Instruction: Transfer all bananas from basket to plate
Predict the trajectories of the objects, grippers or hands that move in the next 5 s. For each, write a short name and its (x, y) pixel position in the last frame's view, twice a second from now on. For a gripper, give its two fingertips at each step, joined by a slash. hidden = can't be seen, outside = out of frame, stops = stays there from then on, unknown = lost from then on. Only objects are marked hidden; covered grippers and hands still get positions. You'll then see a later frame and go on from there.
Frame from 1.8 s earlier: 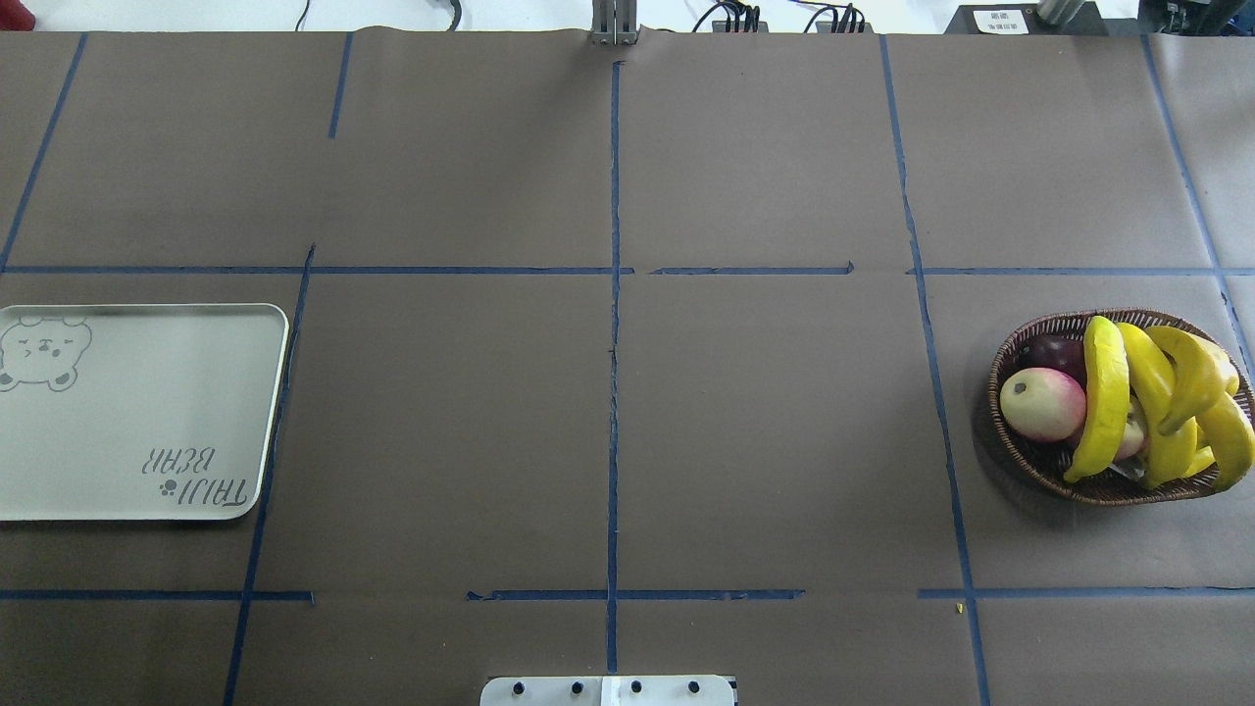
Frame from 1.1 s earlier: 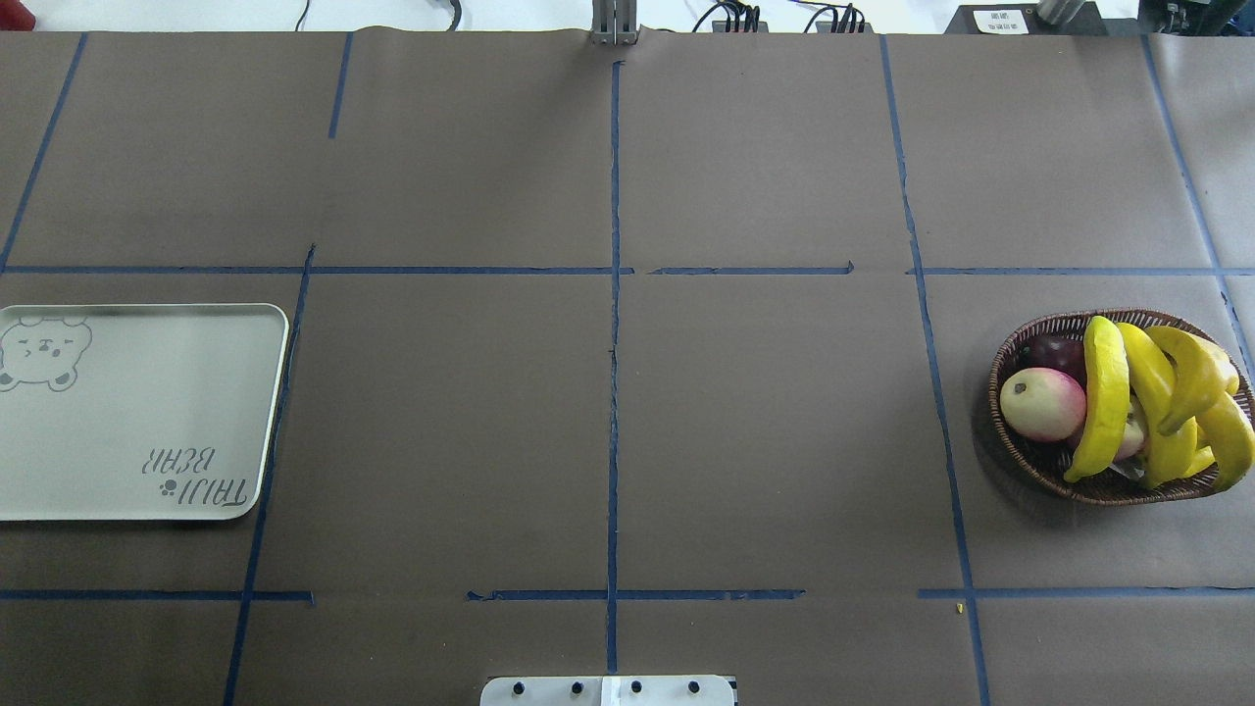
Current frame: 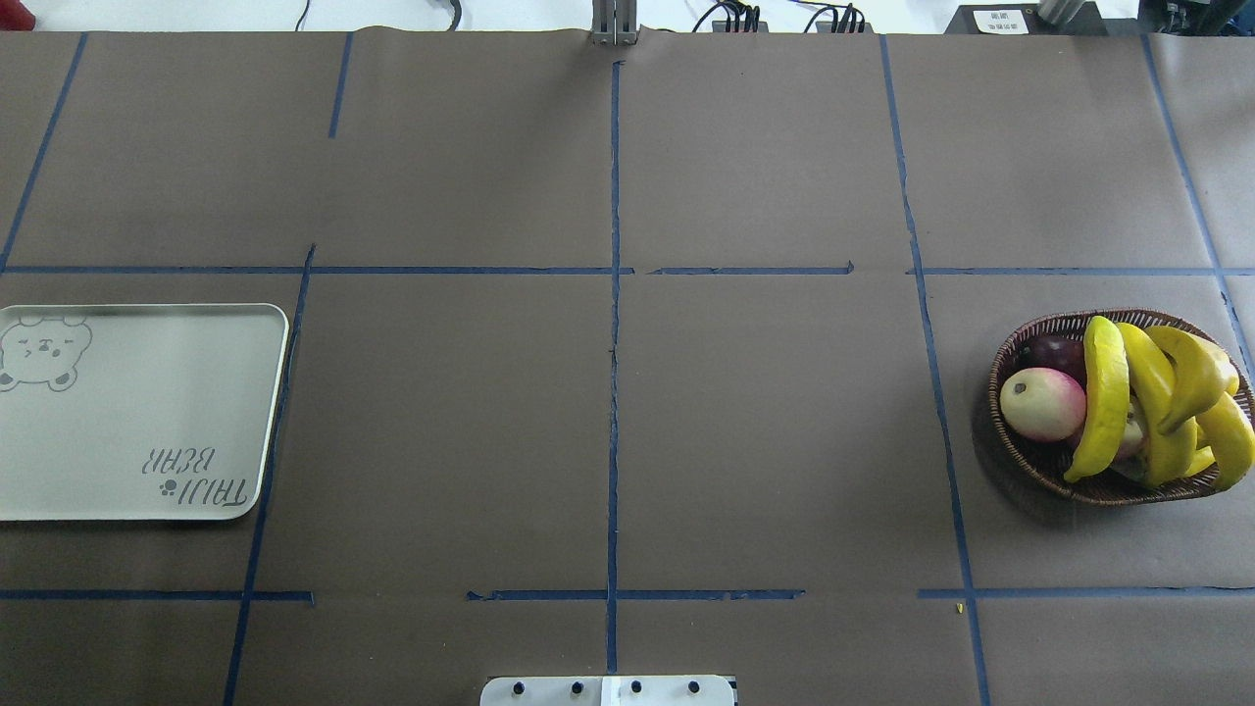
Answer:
short yellow banana: (1190, 375) (1190, 375) (1190, 375) (1189, 375) (1173, 366) (1130, 342) (1088, 319) (920, 325) (774, 338) (688, 349) (619, 353)
robot's left gripper: outside outside outside outside outside outside outside outside outside (123, 298)/(183, 261) (321, 308)/(375, 242)
robot's right gripper: (1212, 354)/outside (1182, 367)/outside (1159, 380)/(1232, 392) (1157, 382)/(1210, 390) (1163, 380)/(1201, 385) (1157, 354)/(1190, 357) (1052, 327)/(1082, 326) (904, 332)/(933, 330) (736, 345)/(767, 349) (632, 363)/(664, 369) (547, 367)/(578, 375)

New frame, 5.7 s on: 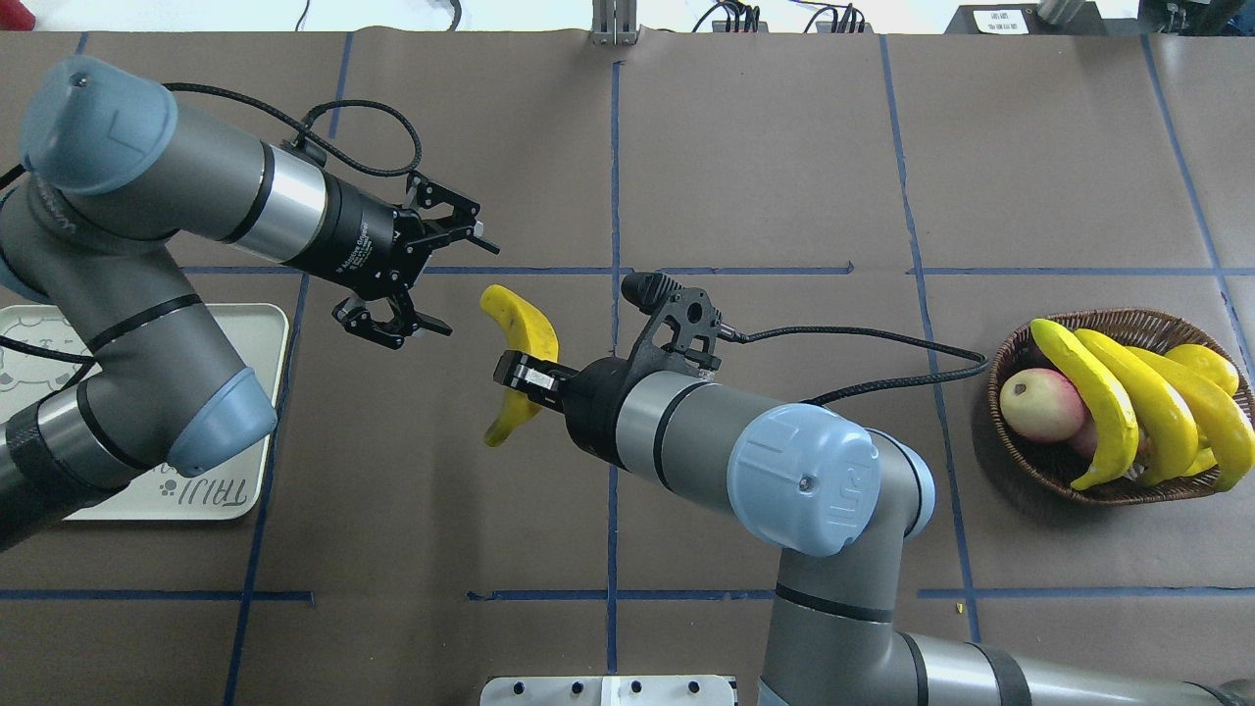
short yellow banana: (520, 359) (514, 364) (507, 369) (499, 369) (400, 367) (239, 386) (86, 398) (51, 391) (36, 381) (25, 375) (25, 375)
robot's left gripper: (465, 335)/(508, 261) (491, 365)/(535, 293) (509, 352)/(531, 316) (503, 341)/(518, 316) (420, 334)/(435, 311) (260, 356)/(279, 338) (107, 368)/(129, 354) (19, 355)/(50, 340) outside/(14, 318) outside outside
robot's right gripper: (492, 367)/(523, 380) (484, 372)/(515, 385) (481, 373)/(514, 387) (472, 369)/(539, 397) (570, 348)/(643, 379) (712, 352)/(793, 365) (770, 372)/(855, 373) (771, 375)/(857, 374) (781, 378)/(867, 377) (892, 416)/(977, 400) (1015, 448)/(1095, 424)

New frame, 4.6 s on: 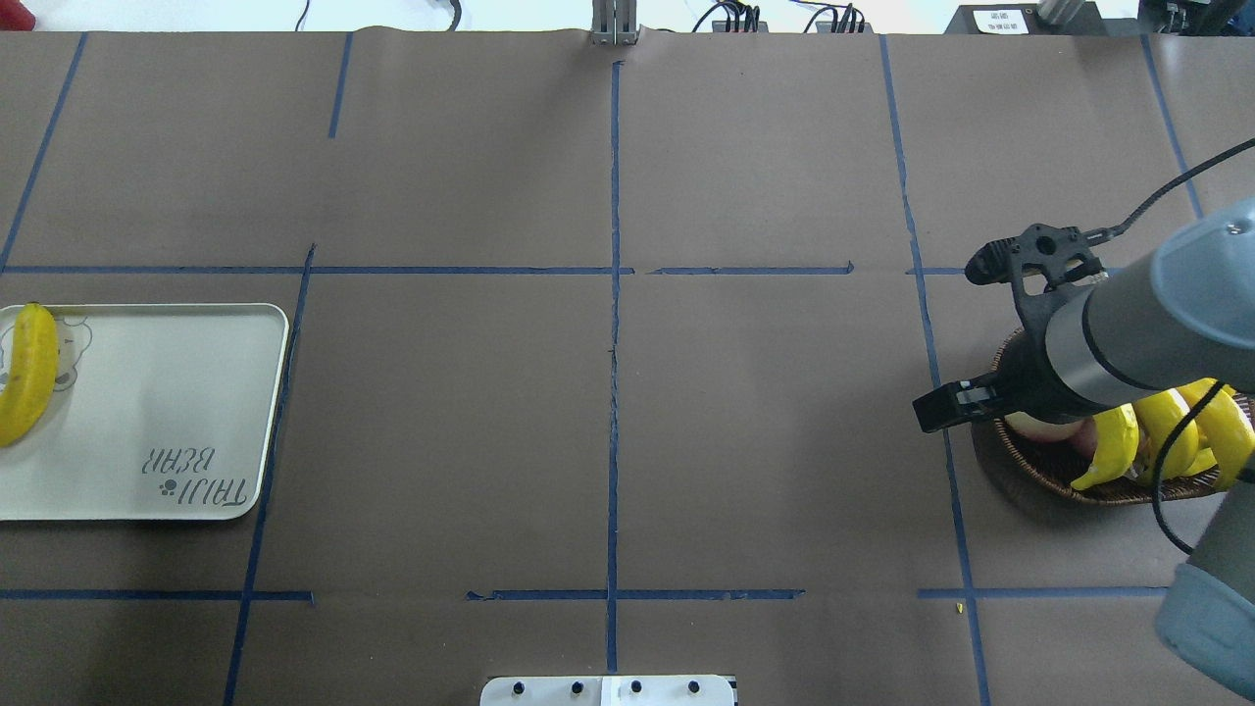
bright yellow banana: (1096, 400) (1096, 400) (1096, 400) (1096, 400) (1096, 399) (1092, 392) (1090, 383) (1085, 374) (1092, 346) (974, 316) (834, 321)
robot's left gripper: outside outside outside outside outside outside outside outside outside outside/(22, 298) (80, 277)/(131, 268)
robot's right gripper: (922, 422)/(1007, 403) (1031, 454)/(1109, 430) (1084, 463)/(1150, 443) (1092, 453)/(1149, 440) (1081, 443)/(1132, 434) (1068, 432)/(1108, 427) (1069, 429)/(1099, 425) (1066, 422)/(1091, 419) (1075, 398)/(1098, 395) (972, 359)/(995, 356) (808, 369)/(833, 366)

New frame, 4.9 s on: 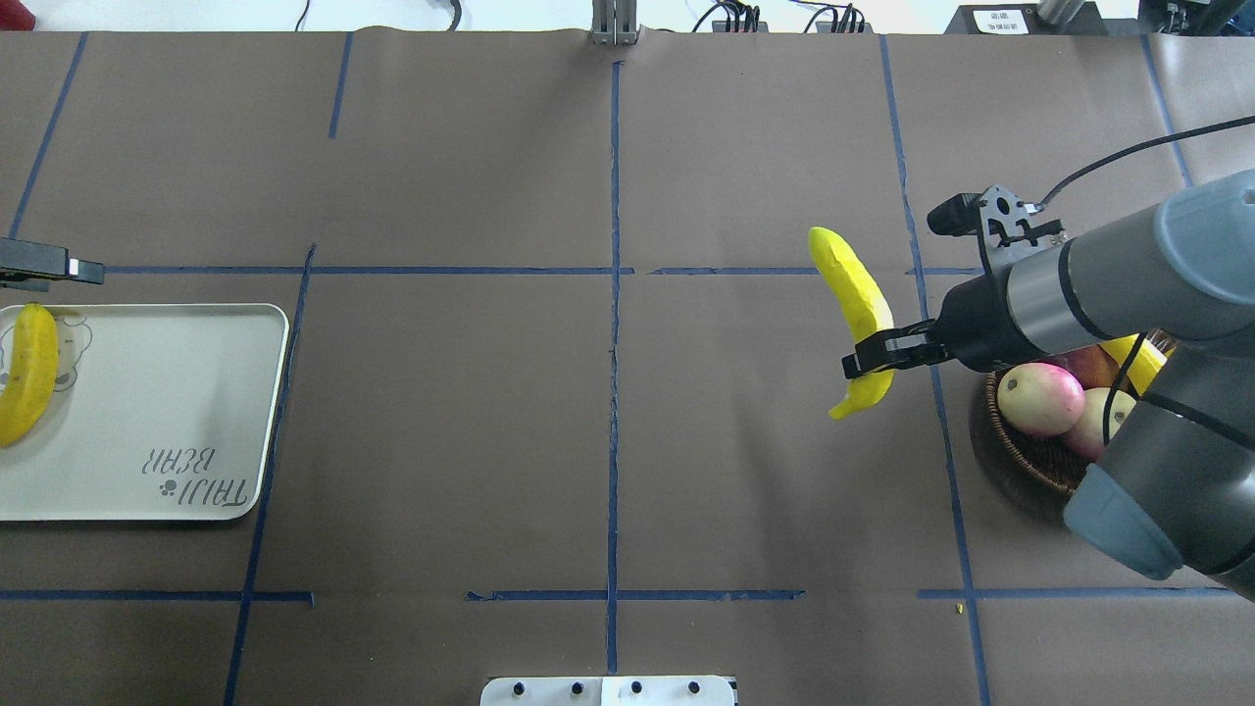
bright yellow banana: (857, 320) (752, 326) (620, 339) (544, 332) (513, 338) (505, 338) (499, 337) (473, 346) (412, 339) (304, 339) (175, 349)
robot's left gripper: (48, 283)/(100, 275) (193, 267)/(241, 248) (362, 298)/(411, 274) (457, 319)/(510, 294) (496, 339)/(551, 314) (517, 344)/(552, 328) (522, 342)/(544, 331) (495, 346)/(517, 334) (400, 328)/(421, 314) (277, 318)/(299, 303) (131, 328)/(155, 315)
robot's right gripper: (844, 368)/(868, 364) (704, 380)/(731, 379) (598, 391)/(627, 391) (516, 382)/(547, 384) (482, 389)/(513, 391) (474, 393)/(506, 395) (462, 393)/(517, 397) (489, 394)/(575, 401) (625, 380)/(710, 390) (762, 380)/(842, 378) (908, 395)/(984, 375)

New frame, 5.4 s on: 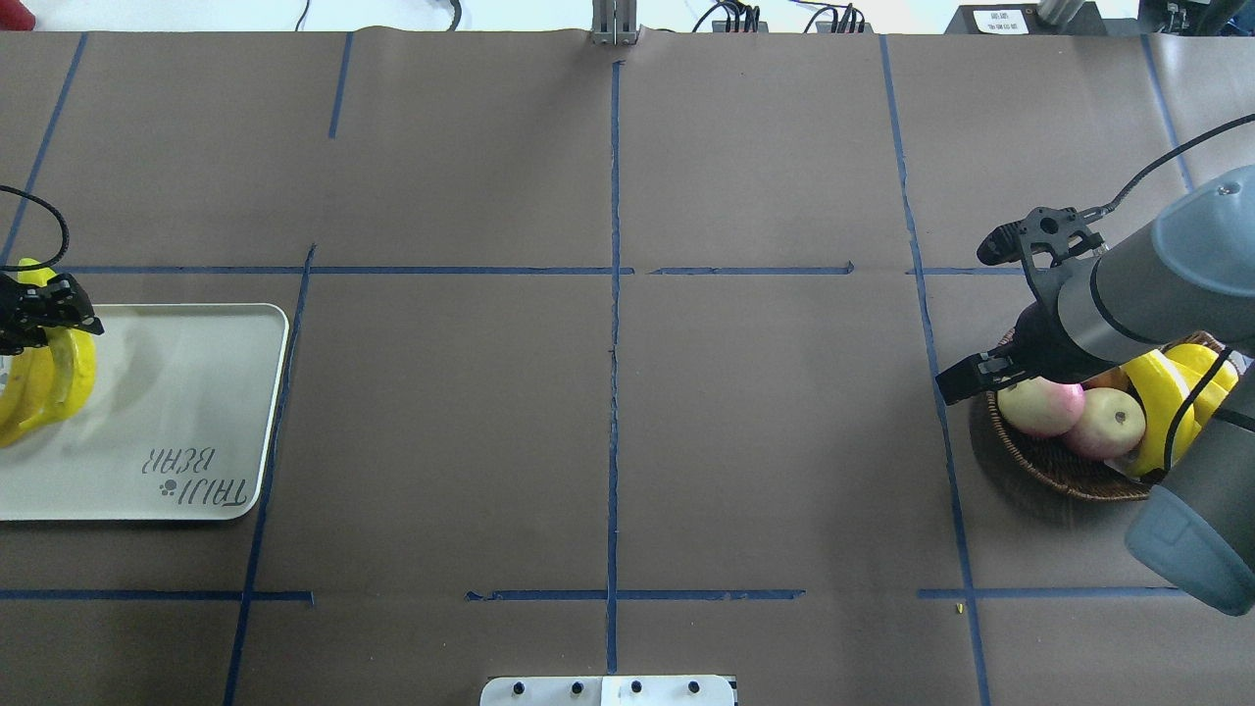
bright yellow banana: (61, 357) (75, 380) stops
long yellow banana: (1212, 414) (1212, 414) (1212, 414) (1212, 414) (1212, 414) (1212, 414) (1213, 414) (1216, 414) (1215, 415) (1214, 400) (1214, 355)
robot's left gripper: (64, 343)/(91, 330) (48, 347)/(91, 330) (39, 343)/(108, 321) (51, 336)/(120, 314) stops
robot's right gripper: (945, 396)/(1019, 372) (947, 396)/(1021, 372) (971, 404)/(1046, 378) (1110, 421)/(1183, 386) (1207, 427)/outside (1202, 424)/outside (1205, 430)/outside (1207, 438)/(1251, 415) (1195, 446)/(1231, 425) (1195, 446)/(1219, 431) (1217, 420)/(1241, 406)

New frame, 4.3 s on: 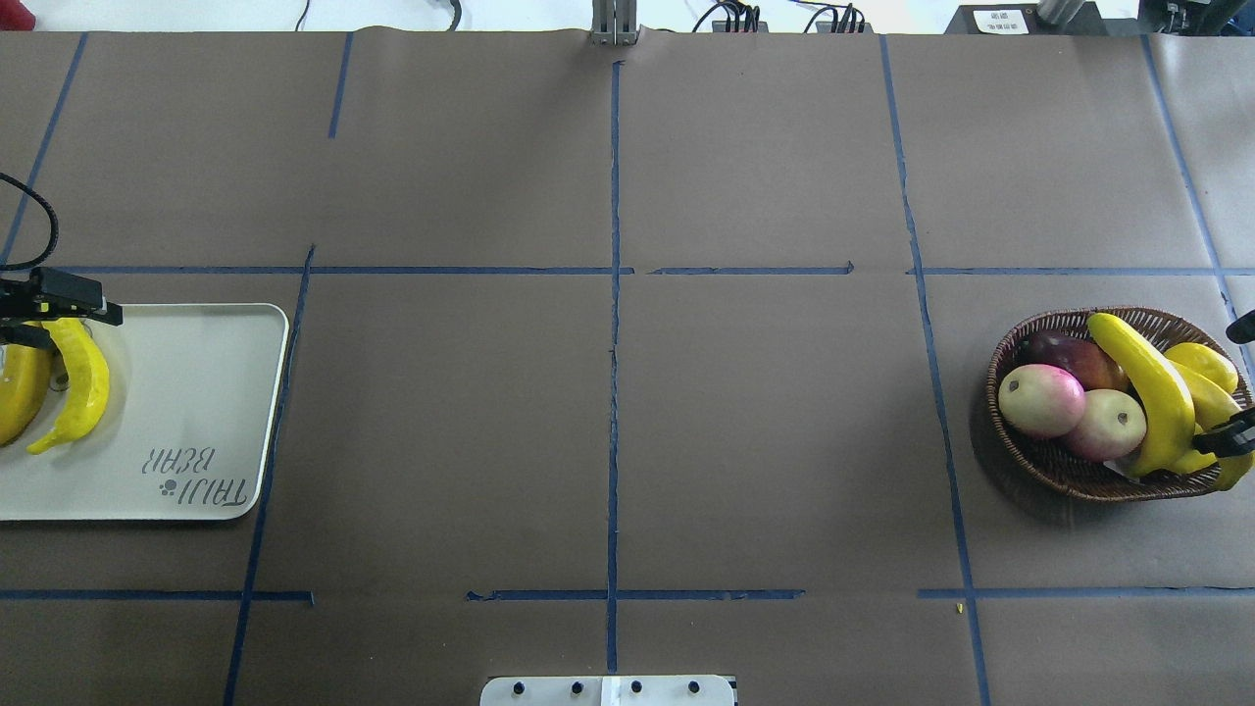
long yellow banana: (1214, 416) (1214, 371) (1214, 327) (1208, 320) (1066, 303) (881, 317) (716, 339) (614, 361) (578, 381) (551, 399) (545, 410)
robot's left gripper: (49, 338)/(117, 317) (49, 338)/(117, 317) (51, 338)/(119, 317) (64, 331)/(128, 312) (133, 319)/(193, 306) (227, 311)/(283, 287) (383, 356)/(438, 315) (451, 369)/(506, 313) (488, 377)/(541, 317) (510, 385)/(562, 324) (524, 393)/(572, 338)
robot's right gripper: (1193, 447)/(1222, 429) (1202, 436)/(1226, 422) (1237, 392)/outside (1204, 368)/(1228, 355) (1074, 347)/(1095, 336) (878, 347)/(901, 341) (686, 379)/(714, 376) (576, 397)/(607, 398) (538, 414)/(570, 416) (521, 439)/(554, 440) (516, 447)/(549, 447)

